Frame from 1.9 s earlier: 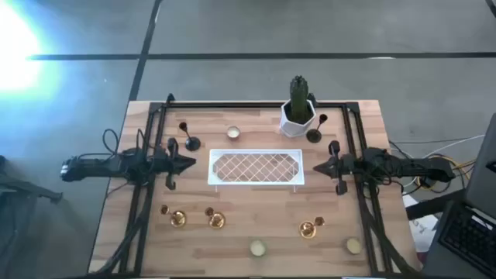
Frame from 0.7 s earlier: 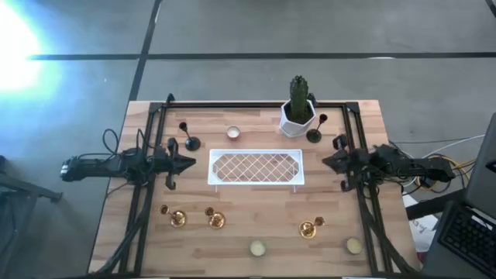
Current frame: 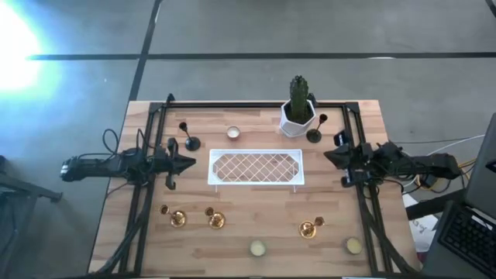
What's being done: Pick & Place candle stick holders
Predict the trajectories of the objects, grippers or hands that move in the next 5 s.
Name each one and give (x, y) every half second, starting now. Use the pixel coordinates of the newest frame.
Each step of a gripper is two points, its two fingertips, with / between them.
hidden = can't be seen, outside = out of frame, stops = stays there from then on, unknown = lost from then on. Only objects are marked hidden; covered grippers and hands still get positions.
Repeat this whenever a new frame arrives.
robot's right gripper: (324, 153)/(324, 153) (314, 152)/(314, 152) (316, 165)/(316, 165) (337, 207)/(337, 207) (347, 231)/(347, 231) (348, 238)/(348, 238) (353, 244)/(359, 238) (354, 243)/(360, 231) (354, 243)/(361, 229) (352, 252)/(356, 235) (352, 258)/(356, 241)

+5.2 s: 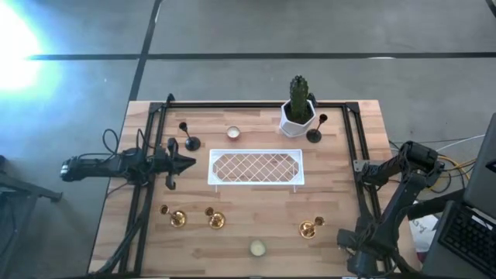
robot's right gripper: (355, 260)/(359, 242) (350, 257)/(356, 241) (344, 253)/(352, 238) (342, 250)/(352, 236) (343, 251)/(352, 235) (346, 251)/(353, 235) (349, 251)/(355, 237) (352, 252)/(359, 239) (352, 237)/(361, 225) (347, 217)/(356, 205) (318, 192)/(325, 178)

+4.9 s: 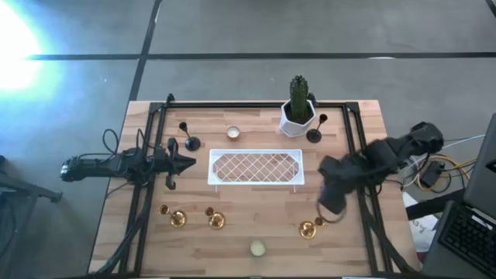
robot's right gripper: (324, 197)/(331, 183) (299, 177)/(305, 163) (288, 171)/(292, 157) (292, 165)/(296, 151) (291, 162)/(294, 148) (291, 164)/(294, 151) (290, 164)/(293, 151) (290, 168)/(292, 155) (291, 168)/(294, 154) (291, 167)/(294, 154) (291, 166)/(295, 150)

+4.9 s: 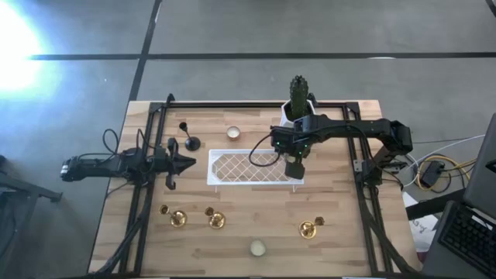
robot's right gripper: (291, 168)/(294, 153) (291, 166)/(295, 148) (292, 166)/(296, 148) (294, 164)/(299, 146) (301, 188)/(304, 169) (302, 194)/(305, 177) (299, 193)/(300, 185) (280, 205)/(279, 201) (267, 216)/(265, 202) (260, 227)/(260, 209) (255, 246)/(259, 225)

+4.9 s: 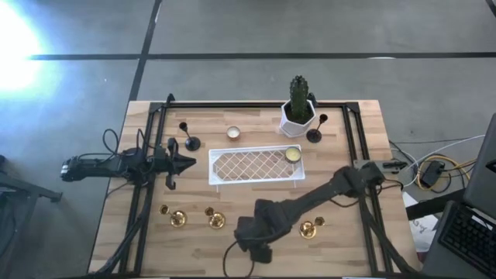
robot's right gripper: (256, 244)/(258, 223) (249, 251)/(255, 231) (254, 253)/(260, 233) (254, 255)/(261, 236) (255, 254)/(262, 237) (256, 255)/(263, 237) (251, 256)/(259, 238) (252, 258)/(259, 240) (253, 260)/(261, 242) stops

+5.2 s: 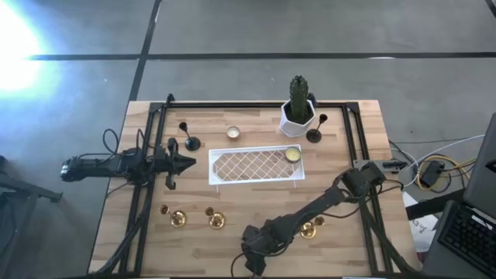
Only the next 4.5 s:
robot's right gripper: (253, 259)/(260, 244) (258, 249)/(265, 234) (263, 243)/(269, 227) (261, 242)/(267, 226) (261, 240)/(267, 227) (261, 239)/(268, 226) (257, 241)/(264, 227) (256, 216)/(263, 202) (252, 186)/(259, 173) (256, 178)/(263, 166)

